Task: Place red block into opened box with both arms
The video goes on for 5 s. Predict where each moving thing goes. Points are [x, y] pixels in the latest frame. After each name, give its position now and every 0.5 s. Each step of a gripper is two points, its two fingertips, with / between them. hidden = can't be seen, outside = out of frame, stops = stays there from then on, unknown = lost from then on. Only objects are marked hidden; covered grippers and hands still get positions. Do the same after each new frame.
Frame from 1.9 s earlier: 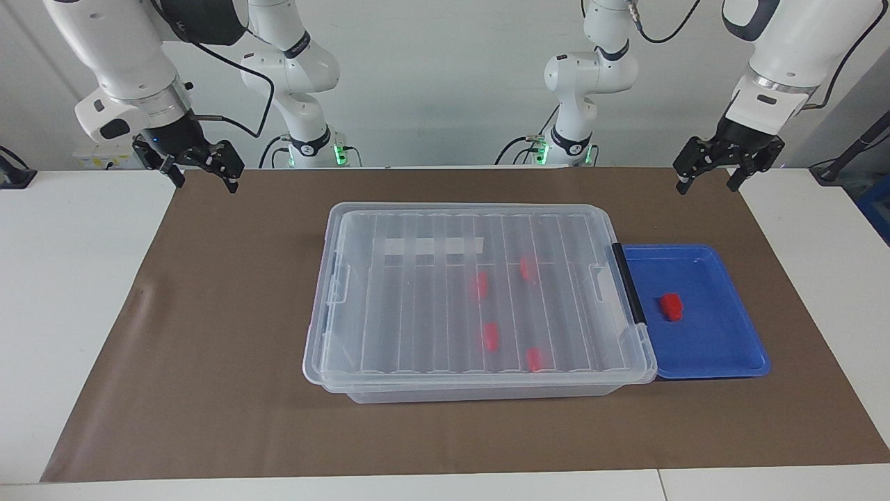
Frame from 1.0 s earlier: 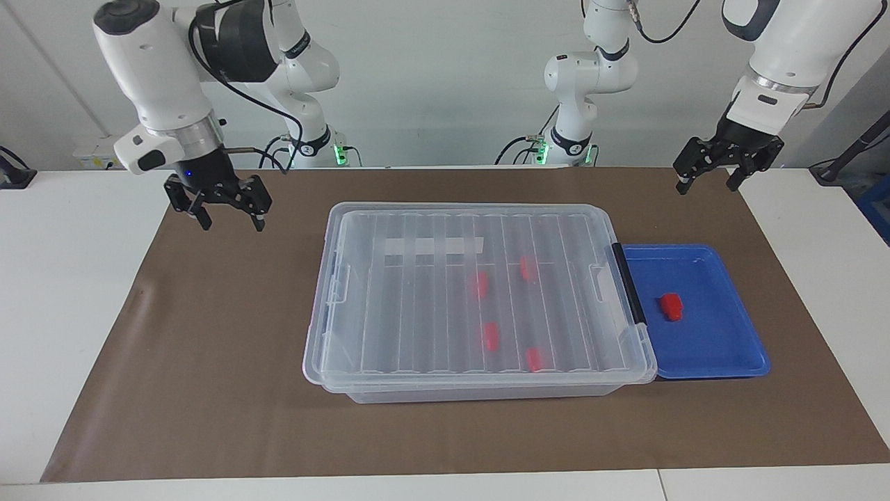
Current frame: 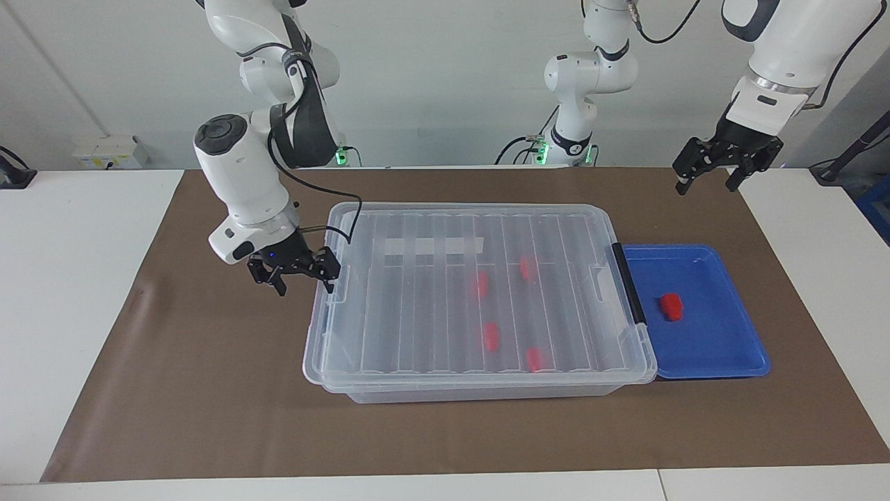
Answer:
clear plastic box lid: [476, 289] [463, 289] [442, 290] [416, 291] [390, 290] [372, 289] [361, 288] [355, 288] [351, 288] stops
robot's left gripper: [685, 190]/[731, 187] [685, 190]/[731, 187] [684, 190]/[731, 187] [684, 190]/[731, 187] [684, 190]/[731, 187] [684, 190]/[731, 187] [684, 191]/[731, 187] [686, 198]/[732, 194] [676, 242]/[719, 237] [660, 277]/[700, 274] [670, 295]/[710, 294]
robot's right gripper: [285, 292]/[329, 290] [273, 293]/[318, 294] [252, 292]/[297, 296] [228, 290]/[272, 296] [198, 289]/[243, 295] [185, 284]/[229, 291] [174, 280]/[218, 287] [170, 279]/[214, 286] [165, 276]/[211, 284] [158, 274]/[205, 282] [163, 250]/[211, 257]

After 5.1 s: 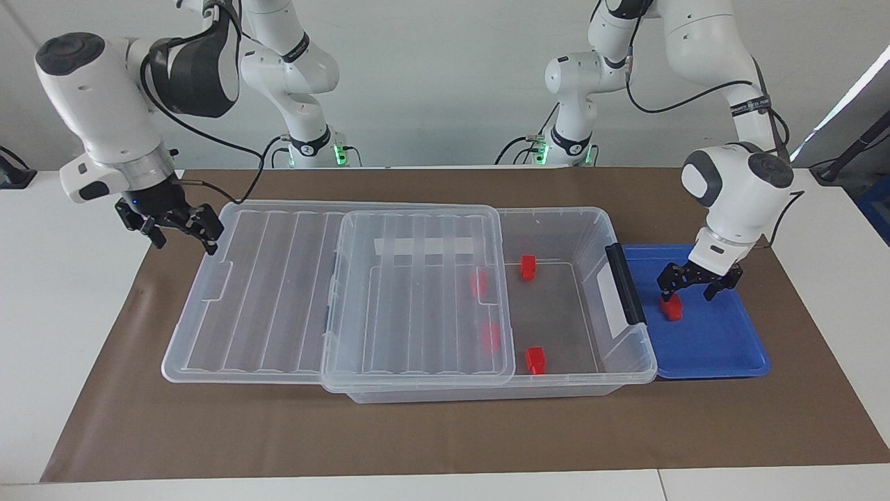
red block: [672, 306] [672, 306] [672, 306] [672, 306] [677, 307] [695, 301] [690, 283] [622, 281] [593, 290] [565, 311] [558, 320]
robot's left gripper: [669, 299]/[708, 297] [671, 306]/[708, 304] [664, 307]/[701, 305] [662, 308]/[698, 306] [670, 311]/[685, 310] [691, 302]/[705, 301] [687, 285]/[700, 283] [621, 284]/[632, 279] [579, 300]/[592, 296] [558, 316]/[571, 312] [549, 329]/[562, 325]
robot's right gripper: [163, 244]/[211, 250] [160, 190]/[209, 196] [178, 184]/[225, 193] stops

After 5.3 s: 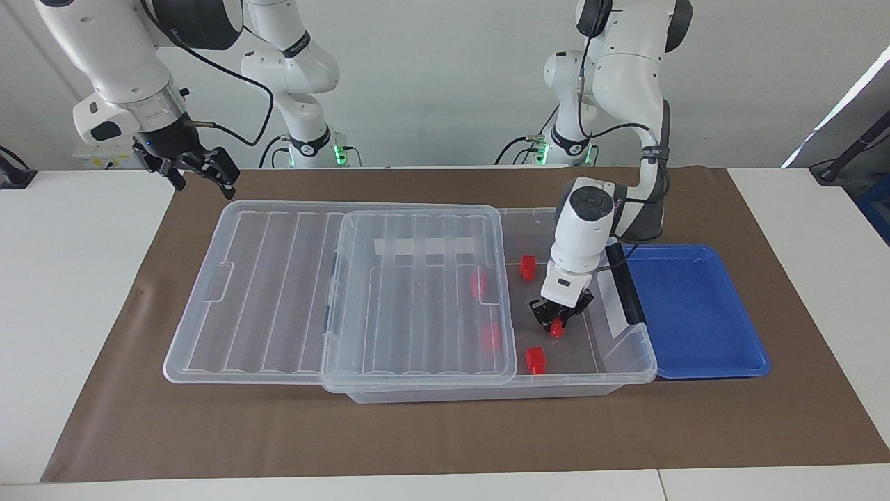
clear plastic box lid: [346, 288] [346, 288] [346, 288] [346, 288] [346, 288] [346, 288] [346, 288] [346, 288] [354, 289] [380, 289] [405, 289]
robot's left gripper: [548, 329]/[562, 325] [541, 330]/[574, 318] [559, 311]/[591, 294] [585, 274]/[618, 252] [661, 236]/[699, 216] [691, 221]/[733, 206] [680, 220]/[722, 209] [672, 220]/[715, 210] [676, 218]/[720, 210] stops
robot's right gripper: [183, 187]/[230, 195] [183, 187]/[230, 195] [183, 187]/[229, 195] [188, 190]/[227, 196] [198, 196]/[215, 199] [178, 226]/[179, 226] [161, 292]/[162, 292] [175, 313]/[176, 313] [188, 315]/[189, 315] [215, 317]/[215, 317] [245, 318]/[246, 318]

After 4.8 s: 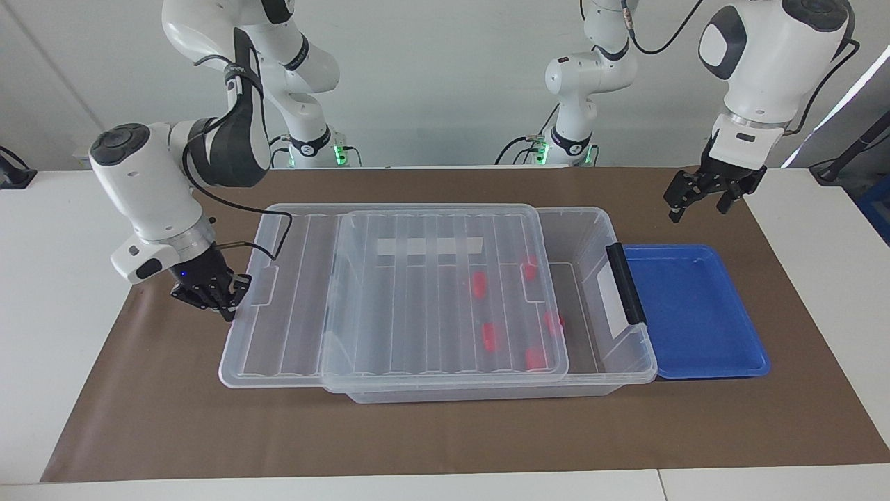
clear plastic box lid: [396, 289] [418, 289] [454, 289] [460, 289] [469, 289] stops
robot's right gripper: [231, 317]/[232, 317] [256, 319]/[256, 319] [294, 314]/[295, 314] [302, 313]/[302, 313] [309, 312]/[309, 312] [309, 311]/[310, 311] [312, 311]/[312, 311] [295, 310]/[301, 310] [212, 260]/[257, 262] [186, 182]/[235, 188] [182, 182]/[230, 188]

